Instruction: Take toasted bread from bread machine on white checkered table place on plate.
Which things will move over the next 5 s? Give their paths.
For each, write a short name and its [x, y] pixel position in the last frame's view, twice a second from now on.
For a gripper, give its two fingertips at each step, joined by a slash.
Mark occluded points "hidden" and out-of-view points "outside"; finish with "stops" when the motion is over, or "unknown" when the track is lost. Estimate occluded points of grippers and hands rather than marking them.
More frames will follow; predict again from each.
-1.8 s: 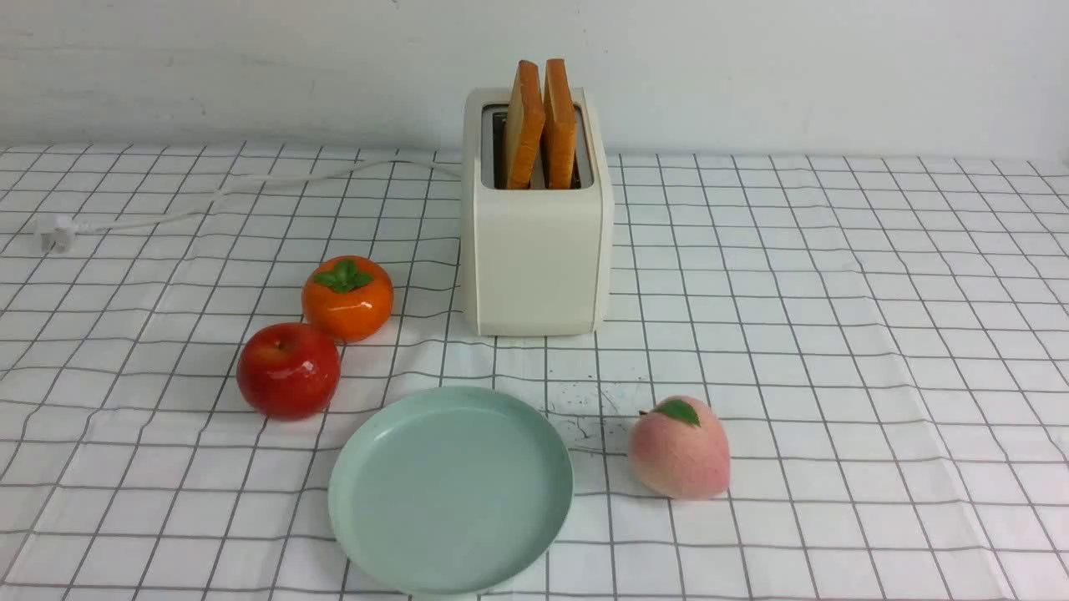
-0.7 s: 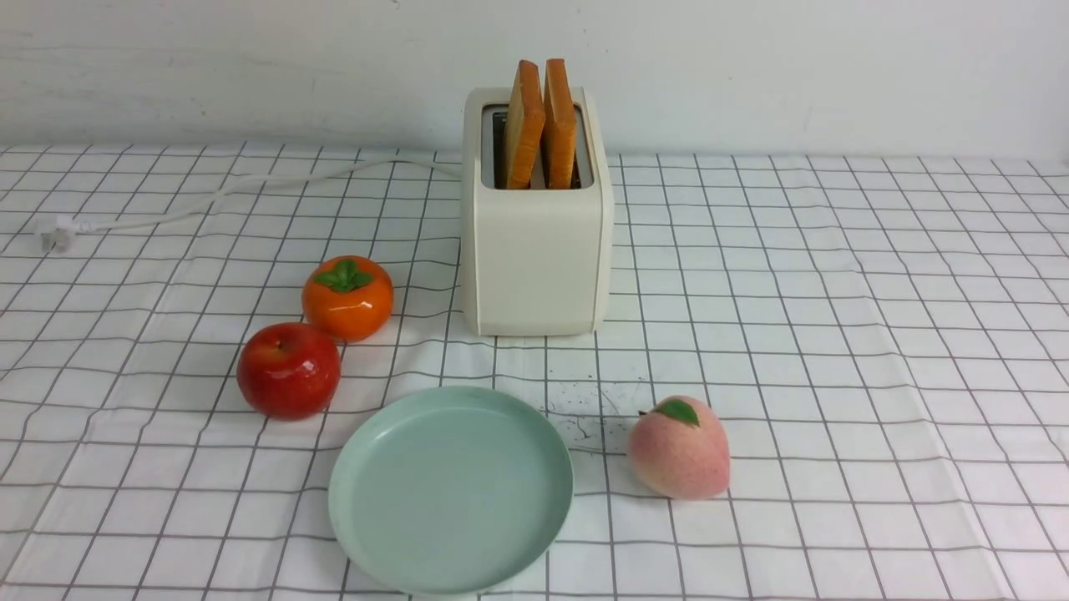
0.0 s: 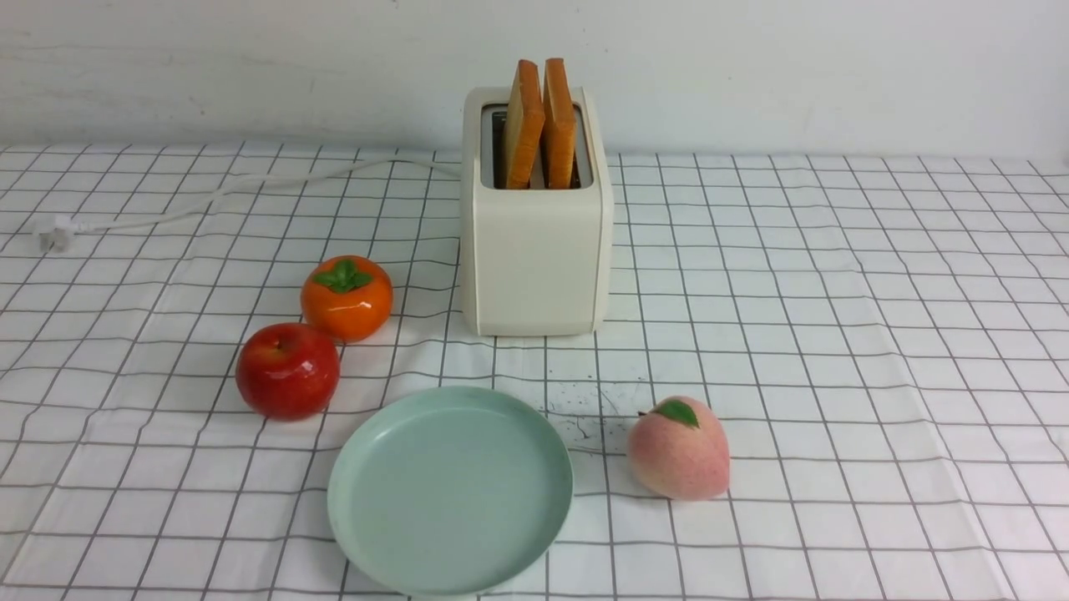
toasted bread slice: [524, 132] [524, 132] [524, 132] [524, 132] [523, 132] [515, 122] [490, 73] [427, 230] [449, 484] [458, 461] [458, 462]
robot's left gripper: outside [177, 429]/[177, 429] [447, 206]/[447, 206] [499, 126]/[546, 127] [494, 118]/[534, 124] [512, 116]/[534, 118] outside [427, 261]/[443, 262] [377, 392]/[389, 390] [420, 408]/[430, 405] [420, 412]/[434, 408]

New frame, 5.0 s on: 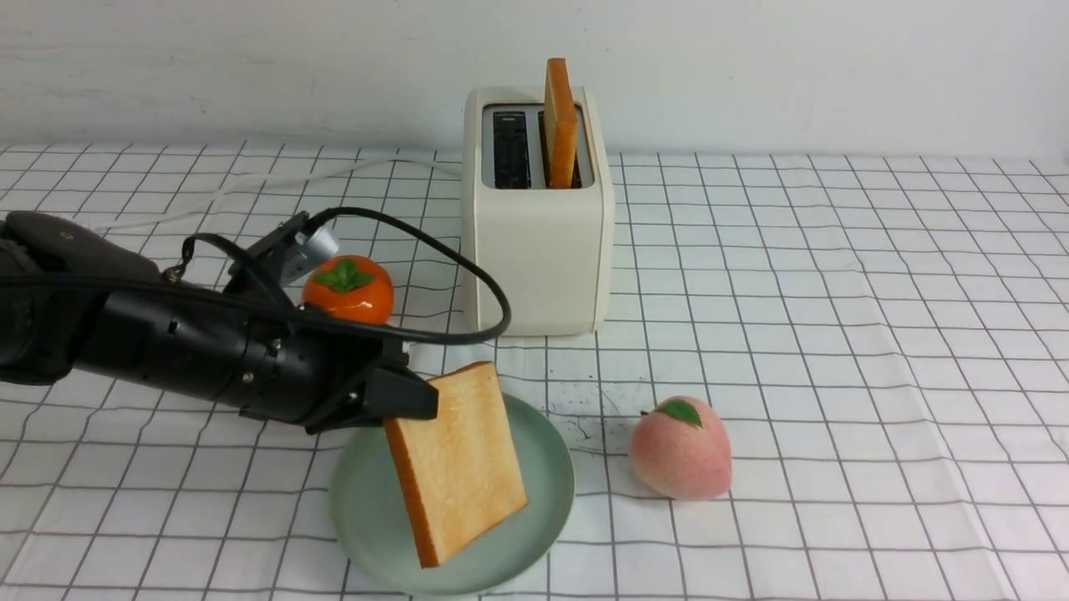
toasted bread slice: [458, 462] [486, 462] [476, 471] [466, 479] stops
toasted bread slice: [560, 130] [560, 130] [560, 130] [560, 130] [560, 130] [560, 130] [560, 130] [562, 130] [565, 130] [576, 100] [625, 102]
robot's left gripper: [420, 412]/[434, 408] [433, 409]/[465, 408] [338, 248]/[408, 267] [199, 306]/[199, 306] [98, 321]/[98, 321] [114, 323]/[114, 323] [121, 324]/[121, 324] [131, 351]/[131, 351] [136, 355]/[136, 355] [137, 355]/[137, 355] [159, 387]/[159, 387]
robot's right gripper: outside outside outside outside outside outside [992, 418]/[1003, 417] [617, 175]/[638, 172] [537, 104]/[592, 105] [561, 117]/[576, 117] outside

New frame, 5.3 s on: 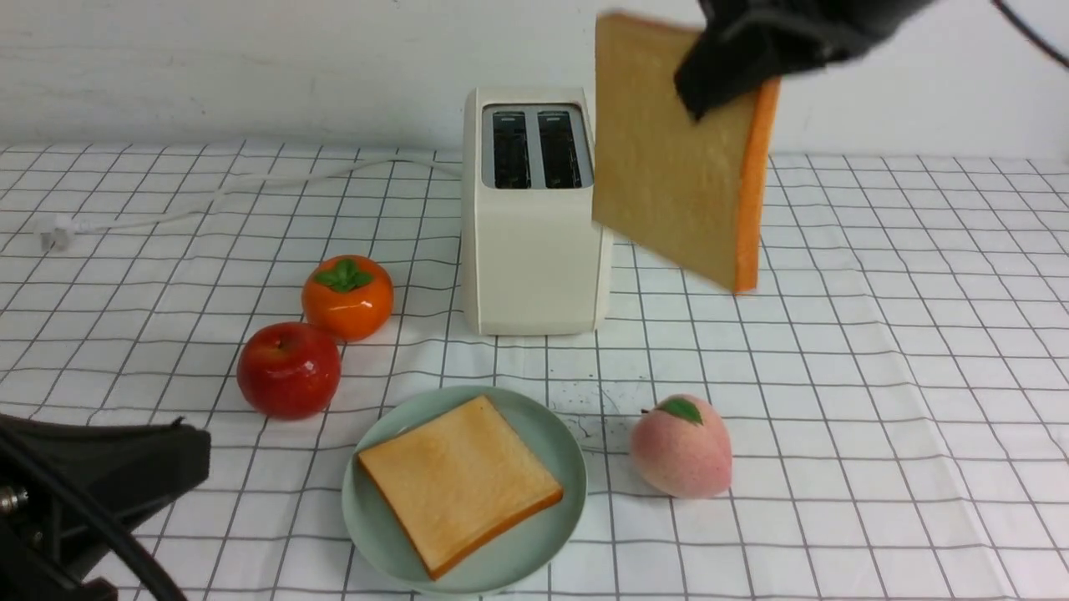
toasted bread slice: [683, 150] [416, 409] [434, 452] [456, 479] stops
robot's left gripper: [199, 447]/[199, 447] [202, 458]/[202, 458] [204, 458]/[204, 458] [195, 418]/[195, 418] [110, 387]/[110, 387] [20, 525]/[20, 525] [78, 570]/[78, 570] stops
robot's right gripper: [675, 106]/[693, 102] [444, 358]/[456, 361] [446, 401]/[476, 405] [643, 343]/[678, 343] [1057, 367]/[1058, 366] outside outside outside outside outside outside

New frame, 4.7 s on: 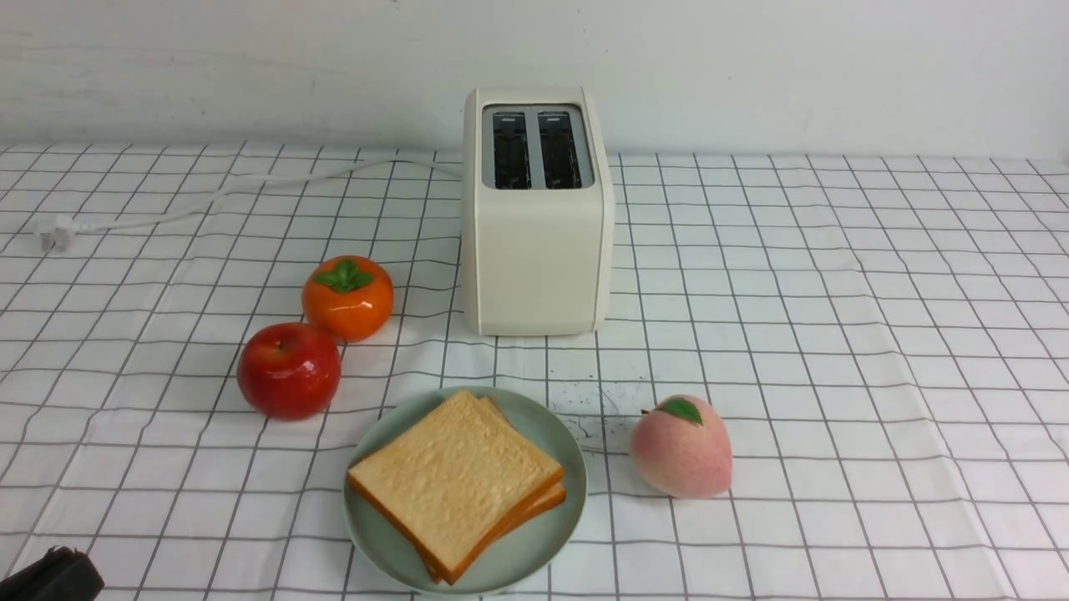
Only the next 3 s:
robot's left gripper: [79, 570]/[79, 571] [78, 570]/[79, 571] [78, 569]/[81, 571] outside outside stops

